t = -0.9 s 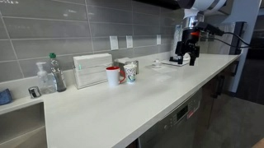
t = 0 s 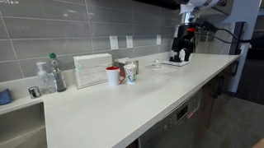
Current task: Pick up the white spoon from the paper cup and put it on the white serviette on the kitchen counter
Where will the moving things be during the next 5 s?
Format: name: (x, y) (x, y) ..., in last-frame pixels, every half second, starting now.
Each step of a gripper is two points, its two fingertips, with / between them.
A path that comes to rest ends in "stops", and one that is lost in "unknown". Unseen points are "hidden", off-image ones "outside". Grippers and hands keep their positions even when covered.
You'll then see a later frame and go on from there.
white plastic spoon: (130, 73) (130, 73) (130, 73) (130, 73) (130, 73) (130, 73) (130, 73) (130, 73) (130, 73) (130, 71) (130, 63)
gripper: (186, 61)/(177, 61) (163, 49)/(156, 48) (147, 52)/(141, 50) (140, 57)/(134, 55) (139, 57)/(133, 55) (137, 59)/(132, 57) (136, 63)/(131, 60) (133, 64)/(129, 61) (132, 63)/(131, 62) (132, 62)/(132, 62) (133, 54)/(133, 54)

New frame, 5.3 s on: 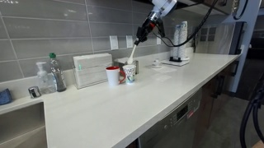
white plastic spoon: (132, 56) (141, 47) (151, 53) (156, 61) (159, 68) (161, 74) (161, 76) stops
gripper: (136, 46)/(136, 46) (148, 37)/(148, 36) (159, 46)/(159, 45) (166, 58)/(166, 57) (167, 64)/(167, 63) (168, 68)/(168, 68) (170, 72)/(168, 69) (172, 76)/(168, 67) (176, 67)/(170, 60) (173, 50)/(164, 45) (171, 45)/(160, 44)

